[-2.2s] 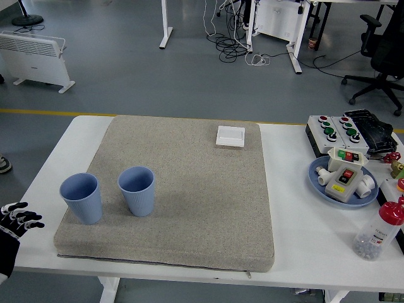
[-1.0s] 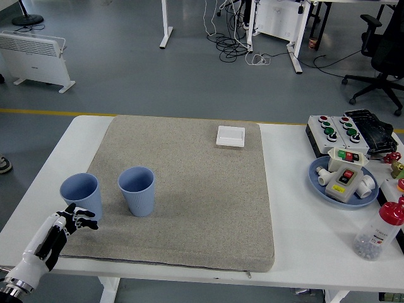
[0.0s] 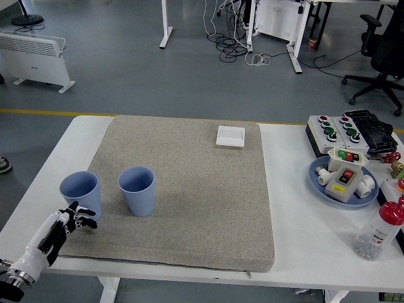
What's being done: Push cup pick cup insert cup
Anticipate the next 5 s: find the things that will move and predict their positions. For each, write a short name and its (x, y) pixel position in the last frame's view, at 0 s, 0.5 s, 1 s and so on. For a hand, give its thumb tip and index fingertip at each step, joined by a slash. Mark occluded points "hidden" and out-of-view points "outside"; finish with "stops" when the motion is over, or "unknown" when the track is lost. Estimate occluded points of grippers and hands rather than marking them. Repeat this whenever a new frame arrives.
blue ribbed cup: (83, 196) (82, 193) (84, 190) (86, 187) (88, 182) (90, 177) (91, 171) (92, 167) stops
black and white robot hand: (76, 203)/(95, 213) (74, 200)/(92, 211) (79, 197)/(96, 208) (81, 192)/(97, 204) (85, 188)/(101, 199) (89, 181)/(105, 193) (92, 175)/(107, 187) (94, 170)/(108, 182) (88, 163)/(103, 175) (79, 142)/(95, 150) (140, 146)/(142, 134)

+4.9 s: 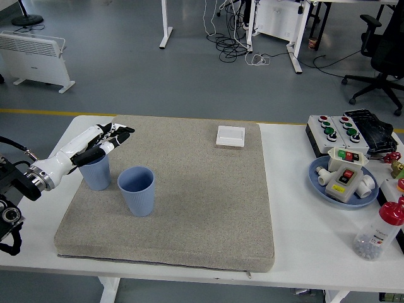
blue ribbed cup: (138, 191) (138, 191) (138, 191) (136, 193) (141, 175) (127, 134) (99, 114) (86, 120) (82, 131) (81, 136) (79, 138)
black and white robot hand: (128, 134)/(134, 131) (155, 181)/(153, 151) (152, 205)/(156, 167) (144, 207)/(155, 173) (147, 189)/(160, 155) (133, 149)/(145, 112) (108, 128)/(117, 92) (96, 133)/(103, 99) (92, 142)/(99, 109) (91, 146)/(98, 115) (90, 149)/(97, 117)

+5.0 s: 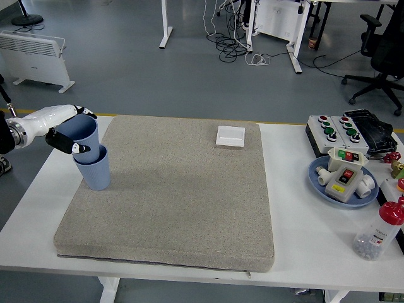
blue ribbed cup: (79, 138) (81, 139) (89, 154) (91, 160) stops
black and white robot hand: (90, 149)/(97, 117) (94, 149)/(97, 119) (100, 147)/(99, 112) (108, 132)/(105, 99) (89, 92)/(95, 88) (15, 111)/(34, 111) (2, 162)/(17, 152) (0, 171)/(19, 160) (0, 173)/(23, 163) stops

